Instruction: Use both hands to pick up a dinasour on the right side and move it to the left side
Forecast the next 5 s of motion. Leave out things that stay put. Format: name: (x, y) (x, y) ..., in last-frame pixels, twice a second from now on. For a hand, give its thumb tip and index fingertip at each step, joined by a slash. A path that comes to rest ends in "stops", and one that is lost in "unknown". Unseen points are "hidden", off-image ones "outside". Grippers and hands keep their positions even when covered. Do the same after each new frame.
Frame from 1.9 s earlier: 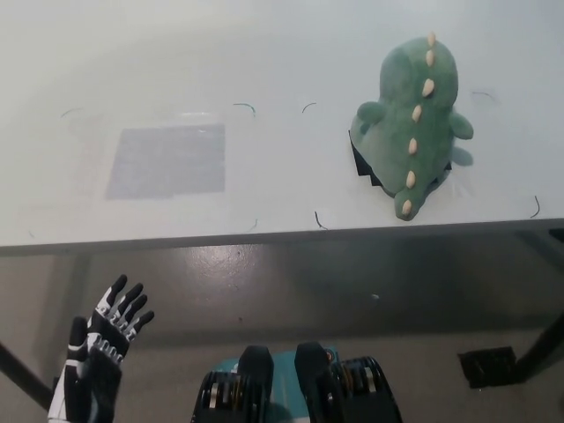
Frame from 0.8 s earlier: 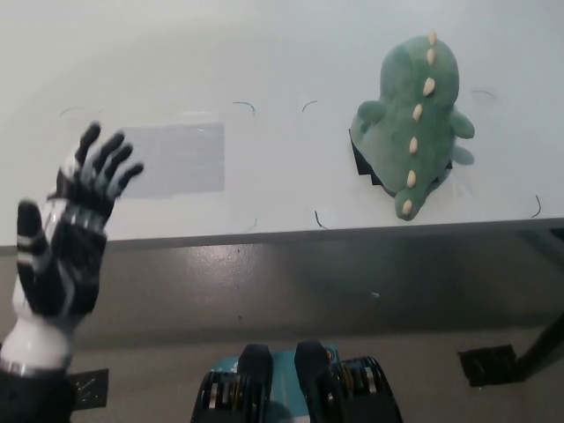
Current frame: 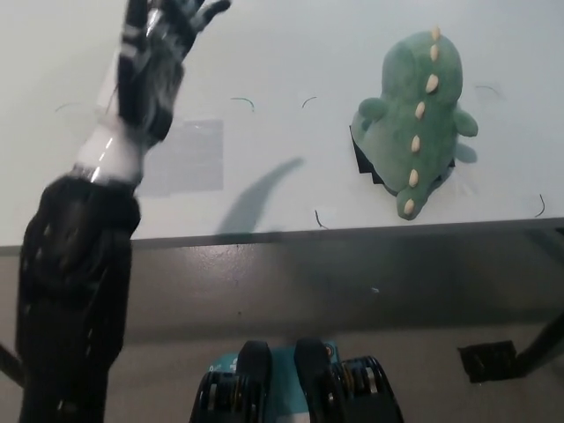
left robot hand: (139, 0)/(192, 0) (231, 0)/(260, 0) (306, 5)/(320, 9) (341, 23)/(345, 40) (349, 7)/(352, 30) (353, 24)/(356, 49) (346, 55)/(347, 80) (344, 78)/(343, 105) (344, 81)/(343, 108) (347, 82)/(346, 108) (358, 83)/(358, 110)
right robot hand: outside outside (547, 91)/(562, 29) (519, 91)/(562, 34) (515, 82)/(556, 45) (518, 89)/(557, 57) (513, 108)/(554, 71) (503, 120)/(543, 81) (487, 128)/(525, 90) (442, 125)/(478, 85) (421, 124)/(456, 83)

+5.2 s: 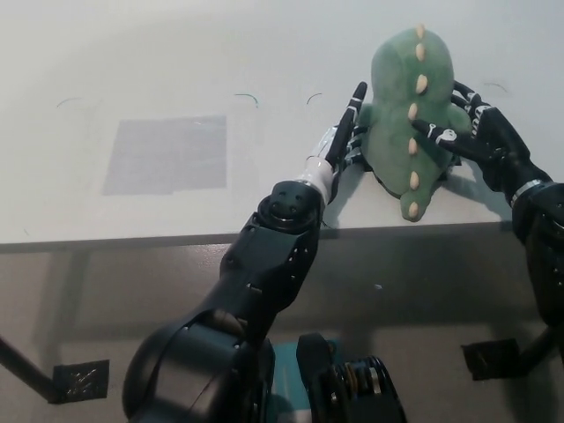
green plush dinosaur: (412, 120) (418, 120) (410, 119) (376, 119) (327, 123) (263, 133) (224, 133) (205, 128) (201, 131) (225, 130) (247, 114)
left robot hand: (363, 84)/(363, 111) (378, 84)/(376, 114) (372, 84)/(370, 113) (335, 86)/(336, 114) (281, 95)/(287, 121) (213, 113)/(225, 133) (170, 120)/(185, 136) (148, 120)/(165, 134) (141, 123)/(159, 136) (127, 114)/(158, 118) (103, 95)/(139, 94)
right robot hand: (415, 123)/(450, 83) (415, 117)/(455, 80) (403, 117)/(446, 76) (366, 123)/(411, 78) (316, 130)/(360, 85) (252, 146)/(293, 92) (213, 154)/(252, 88) (196, 155)/(233, 81) (194, 157)/(228, 84) (229, 144)/(263, 78) (286, 125)/(319, 54)

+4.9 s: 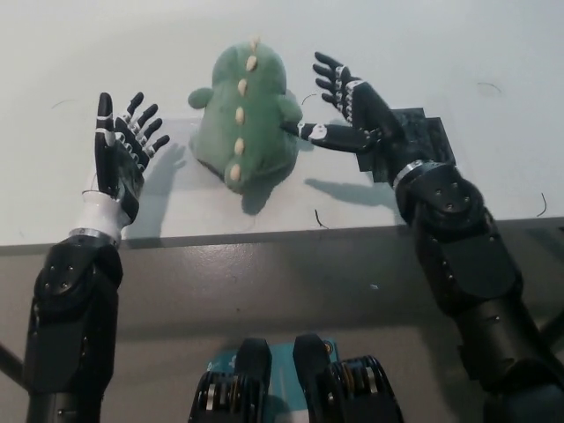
green plush dinosaur: (246, 116) (249, 102) stops
left robot hand: (105, 95)/(141, 94) (94, 94)/(132, 92) (23, 149)/(60, 129) (6, 219)/(39, 181) (31, 276)/(72, 229) (39, 311)/(78, 256) (48, 315)/(84, 259) (52, 314)/(88, 257) (55, 313)/(91, 254) (52, 310)/(90, 250) (50, 308)/(90, 249)
right robot hand: (284, 126)/(316, 55) (297, 122)/(330, 52) (382, 115)/(417, 38) (457, 161)/(496, 77) (498, 229)/(536, 143) (530, 271)/(560, 188) (543, 292)/(562, 216) (534, 295)/(562, 219) (522, 299)/(554, 215) stops

